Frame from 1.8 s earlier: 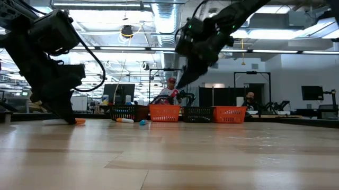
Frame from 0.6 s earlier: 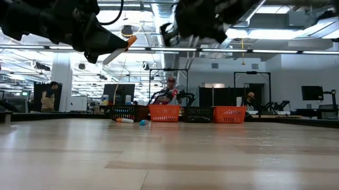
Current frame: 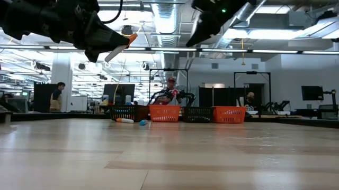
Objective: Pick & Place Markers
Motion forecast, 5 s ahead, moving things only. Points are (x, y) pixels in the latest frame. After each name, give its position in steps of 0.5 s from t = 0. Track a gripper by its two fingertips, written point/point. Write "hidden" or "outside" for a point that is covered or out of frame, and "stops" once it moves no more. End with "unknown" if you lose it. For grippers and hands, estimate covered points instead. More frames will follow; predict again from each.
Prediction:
orange-capped marker: (121, 48) (126, 46) (133, 48) (137, 41) (137, 41) (138, 42) (139, 51) (145, 64) (159, 71) (169, 67) (169, 86)
robot's left gripper: (128, 45)/(128, 43) (132, 44)/(132, 42) (140, 48)/(140, 46) (144, 37)/(144, 35) (144, 37)/(144, 35) (144, 38)/(144, 35) (142, 57)/(141, 53) (134, 76)/(136, 74) (129, 84)/(131, 84) stops
robot's right gripper: (186, 46)/(186, 46) (201, 24)/(201, 25) (174, 22)/(172, 24) (152, 23)/(148, 28) (133, 22)/(131, 26) (132, 25)/(131, 26) (133, 33)/(132, 34) (139, 49)/(139, 50) (153, 60)/(153, 61) (162, 56)/(163, 57) (163, 81)/(163, 81)

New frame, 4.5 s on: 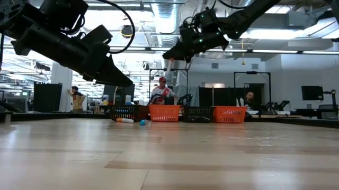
orange-capped marker: (169, 67) (169, 86) (167, 101) hidden hidden hidden hidden hidden hidden hidden hidden
robot's left gripper: (128, 86)/(132, 85) (128, 86)/(132, 86) (128, 87)/(132, 86) (128, 95)/(134, 93) (151, 96)/(159, 93) (136, 107)/(139, 109) (137, 69)/(138, 68) (128, 34)/(129, 29) (126, 36)/(129, 33) stops
robot's right gripper: (162, 56)/(163, 57) (163, 81)/(163, 81) (158, 83)/(161, 85) (163, 64)/(166, 67) (190, 45)/(191, 50) (197, 55)/(197, 61) (185, 52)/(183, 59) (140, 82)/(143, 86) (125, 105)/(130, 106) (129, 113)/(134, 113) (127, 120)/(133, 119)

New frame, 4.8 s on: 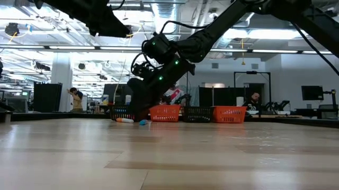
orange-capped marker: (125, 120) (126, 120) (128, 120) (138, 121) (147, 121) (149, 121) stops
robot's left gripper: (126, 36)/(129, 33) (126, 36)/(129, 33) (126, 36)/(129, 33) (126, 36)/(129, 33) (128, 38)/(130, 35) (142, 65)/(144, 63) (150, 96)/(153, 95) (151, 112)/(155, 113) (147, 122)/(151, 124) (148, 122)/(151, 123) (150, 122)/(151, 122)
robot's right gripper: (127, 113)/(133, 112) (128, 124)/(134, 123) (131, 128)/(133, 128) (131, 133)/(131, 133) (134, 128)/(134, 128) (164, 76)/(164, 76) (199, 60)/(199, 60) stops

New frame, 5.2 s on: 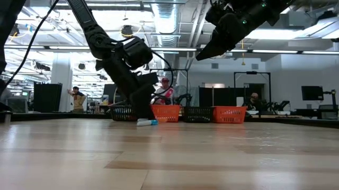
orange-capped marker: (152, 120) (163, 98) (164, 87) hidden hidden hidden hidden hidden hidden hidden hidden
blue-capped marker: (147, 123) (147, 123) (147, 123) (147, 123) (147, 123) (147, 123) (147, 123) (146, 123) (145, 123) (148, 111) (152, 93)
robot's left gripper: (152, 121)/(153, 121) (162, 99)/(163, 99) (166, 89)/(167, 89) (166, 88)/(168, 88) (165, 89)/(170, 89) (167, 100)/(173, 101) (150, 113)/(156, 114) (148, 116)/(154, 116) (142, 124)/(148, 124) (145, 122)/(146, 122) (154, 89)/(156, 89)

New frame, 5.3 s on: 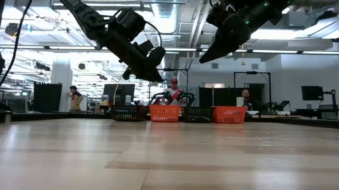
robot's left gripper: (159, 82)/(161, 82) (165, 85)/(166, 84) (167, 87)/(169, 87) (165, 87)/(169, 86) (170, 61)/(174, 59) (120, 23)/(120, 18) (102, 23)/(102, 17) (104, 43)/(103, 37) (102, 52)/(100, 46) stops
robot's right gripper: (200, 62)/(200, 62) (199, 61)/(199, 61) (199, 61)/(199, 61) (199, 61)/(199, 61) (199, 61)/(199, 61) (203, 23)/(203, 23) outside (288, 2)/(287, 2) (280, 24)/(280, 24) (280, 25)/(280, 25) (280, 32)/(280, 32)

